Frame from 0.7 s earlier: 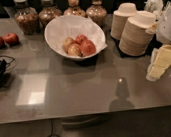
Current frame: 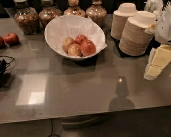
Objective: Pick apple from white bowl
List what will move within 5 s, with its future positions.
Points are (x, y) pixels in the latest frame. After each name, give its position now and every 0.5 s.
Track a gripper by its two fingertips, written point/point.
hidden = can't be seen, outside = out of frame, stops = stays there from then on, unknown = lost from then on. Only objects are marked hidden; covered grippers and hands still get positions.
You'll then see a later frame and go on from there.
robot gripper: (148, 78)/(146, 31) (139, 73)/(138, 29) (130, 69)/(130, 26) (120, 65)/(121, 24) (111, 62)/(110, 22) (108, 63)/(107, 24) (104, 63)/(104, 26) (102, 64)/(102, 28) (97, 61)/(98, 29) (91, 55)/(94, 34) (90, 54)/(94, 34)

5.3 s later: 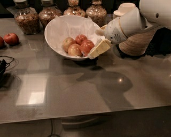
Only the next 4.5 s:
large red apple: (88, 48) (88, 48) (88, 48) (88, 48) (88, 48) (87, 48) (86, 48) (85, 48) (84, 47) (83, 42)
robot gripper: (90, 57)/(96, 32) (87, 56)/(94, 32) (85, 55)/(91, 33) (83, 57)/(90, 38) (84, 57)/(90, 39) (84, 56)/(90, 40) (84, 55)/(89, 42) (83, 54)/(87, 43) (82, 52)/(86, 41) (81, 47)/(86, 36)

